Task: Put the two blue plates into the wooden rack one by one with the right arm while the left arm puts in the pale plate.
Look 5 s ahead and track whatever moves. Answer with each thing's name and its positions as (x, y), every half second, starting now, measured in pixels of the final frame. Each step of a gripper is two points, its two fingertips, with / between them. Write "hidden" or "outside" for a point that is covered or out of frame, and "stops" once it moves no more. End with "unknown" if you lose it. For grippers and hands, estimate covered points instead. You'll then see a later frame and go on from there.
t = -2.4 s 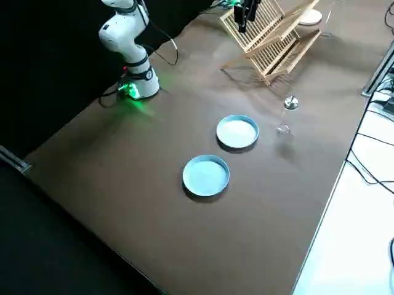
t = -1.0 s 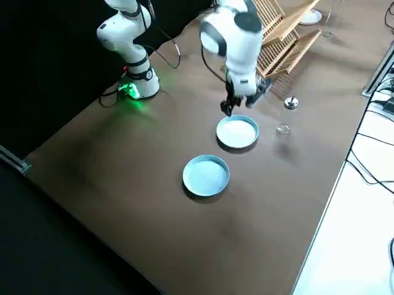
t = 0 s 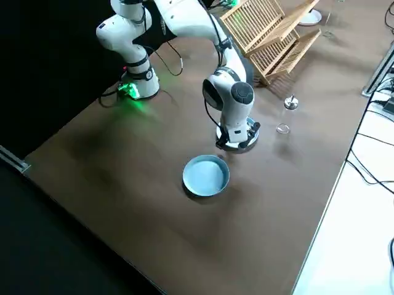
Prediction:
light blue plate: (238, 132) (237, 131) (235, 120) (230, 93) (227, 69) (229, 49) (231, 30) (236, 21) (243, 24) (246, 27) (245, 29)
pale plate: (308, 17) (311, 7) (313, 1) hidden hidden hidden hidden (274, 5) (271, 8) (269, 10) (268, 11)
left black gripper: (224, 135)/(227, 144) (226, 136)/(228, 142) (227, 126)/(228, 130) (226, 101)/(228, 104) (226, 77)/(228, 79) (226, 55)/(228, 57) (226, 33)/(228, 35) (230, 20)/(232, 21) (235, 20)/(238, 19) (236, 23)/(240, 22) (233, 26)/(238, 26)

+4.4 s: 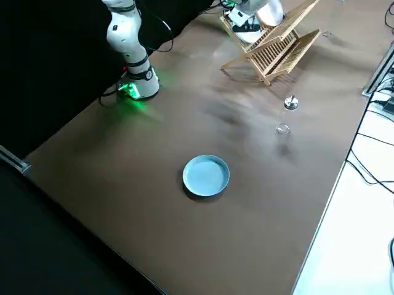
blue plate: (206, 175) (206, 175) (206, 175) (206, 175) (206, 175) (206, 175) (207, 174) (209, 171) (211, 167) (213, 132) (219, 96)
left black gripper: (237, 22)/(240, 21) (233, 25)/(238, 25) (230, 28)/(236, 30) (218, 68)/(225, 72) (203, 122)/(208, 128) (197, 148)/(197, 156) (193, 167)/(190, 175) (196, 168)/(194, 174) (198, 169)/(197, 173) (202, 139)/(203, 143) (211, 101)/(212, 103)

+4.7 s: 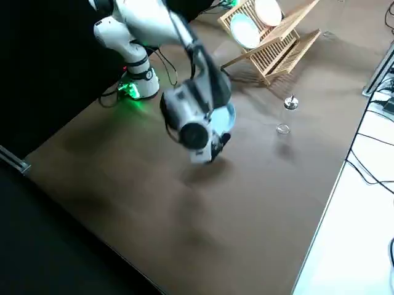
blue plate: (214, 119) (222, 84) (230, 49) (237, 27) (239, 30) (242, 32) stops
left black gripper: (204, 128)/(205, 131) (214, 88)/(216, 89) (224, 48)/(226, 47) (232, 22)/(234, 20) (234, 24)/(237, 22) (236, 26)/(239, 24) (237, 30)/(241, 27) (237, 37)/(240, 33) (236, 44)/(240, 39) (237, 47)/(242, 46) (240, 50)/(244, 54)

